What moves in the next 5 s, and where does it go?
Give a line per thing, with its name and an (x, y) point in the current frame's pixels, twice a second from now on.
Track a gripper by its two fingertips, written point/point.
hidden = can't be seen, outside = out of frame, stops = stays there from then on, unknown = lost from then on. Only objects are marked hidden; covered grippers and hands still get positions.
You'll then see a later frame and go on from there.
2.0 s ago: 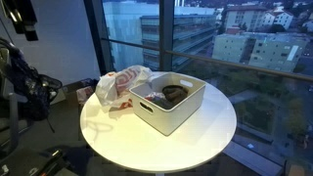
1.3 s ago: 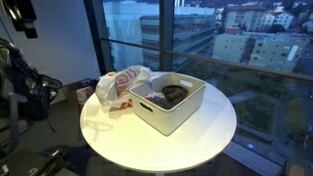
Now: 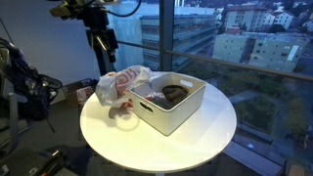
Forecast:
brown plush toy: (175, 94) (175, 94) (175, 94) (175, 94) (175, 94) (175, 94) (175, 94) (175, 94) (174, 94) (171, 90) (154, 84)
gripper: (113, 61)/(101, 59) (152, 62)/(139, 61) (175, 72)/(162, 70) (179, 84)/(167, 79) (179, 88)/(167, 83) (183, 94)/(171, 89) (188, 97)/(177, 92) (185, 101)/(177, 97) (179, 102)/(177, 101) (173, 87)/(171, 86) (162, 71)/(160, 71)

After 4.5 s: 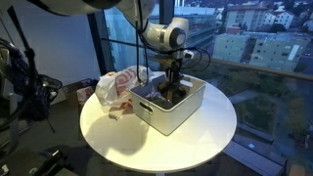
brown plush toy: (172, 90) (155, 85) (139, 79) (126, 77) (122, 76) (123, 77) (121, 78) (122, 80) (124, 82) (121, 83) (122, 87)
gripper: (173, 88)/(171, 87) (163, 72)/(161, 72) (137, 62)/(135, 63) (131, 73)/(129, 74) (126, 71)/(124, 72) (127, 73)/(125, 74) (122, 73)/(120, 74) (128, 76)/(126, 77) (129, 76)/(127, 77) (125, 77)/(122, 77) (131, 74)/(122, 74)

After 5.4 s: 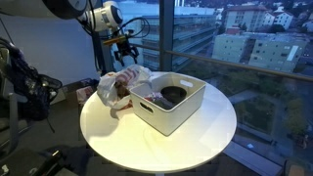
black bowl: (174, 95) (174, 95) (174, 95) (174, 95) (174, 95) (174, 95) (173, 95) (174, 94) (172, 90) (170, 86) (168, 83)
gripper: (136, 64)/(124, 66) (150, 56)/(139, 57) (176, 69)/(166, 65) (181, 88)/(174, 80) (182, 98)/(177, 90) (182, 103)/(177, 96) (180, 105)/(177, 101) (178, 100)/(178, 100) (176, 98)/(176, 98) (174, 95)/(174, 95) (171, 78)/(171, 78)

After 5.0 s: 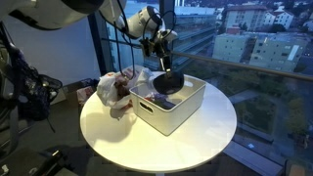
black bowl: (168, 83) (149, 74) (134, 74) (128, 78) (126, 83) (123, 83) (123, 83) (127, 86) stops
gripper: (171, 78)/(171, 78) (155, 63)/(155, 64) (140, 64)/(140, 64) (137, 71)/(136, 71) (136, 76)/(135, 77) (131, 79)/(131, 79) (132, 80)/(131, 80) (137, 82)/(133, 81) (136, 72)/(126, 71) (152, 71)/(142, 70) (165, 90)/(157, 85)

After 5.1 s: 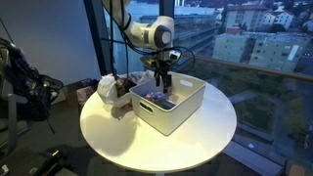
dark gray block: (164, 104) (164, 104) (164, 104) (164, 99) (154, 80) (134, 74) (128, 82) (129, 84) stops
gripper: (165, 93)/(158, 87) (163, 104)/(160, 96) (163, 109)/(161, 101) (164, 104)/(162, 99) (153, 81)/(150, 78) (130, 74)/(125, 72) (126, 85)/(119, 83) (128, 81)/(120, 80) (132, 76)/(120, 74) (143, 68)/(132, 67) (163, 78)/(153, 75)

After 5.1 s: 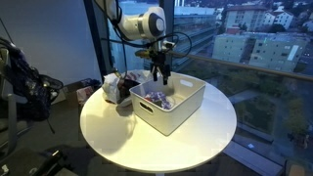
gray and orange plush toy: (152, 103) (152, 103) (151, 104) (150, 104) (150, 98) (150, 89) (153, 83) (158, 94) (164, 100) stops
gripper: (165, 85)/(156, 81) (167, 105)/(158, 100) (162, 116)/(154, 111) (156, 114)/(153, 112) (151, 109)/(151, 109) (158, 91)/(158, 90) (166, 74)/(165, 74) (169, 83)/(167, 82) (169, 83)/(164, 80) (163, 92)/(158, 87) (162, 97)/(158, 91)

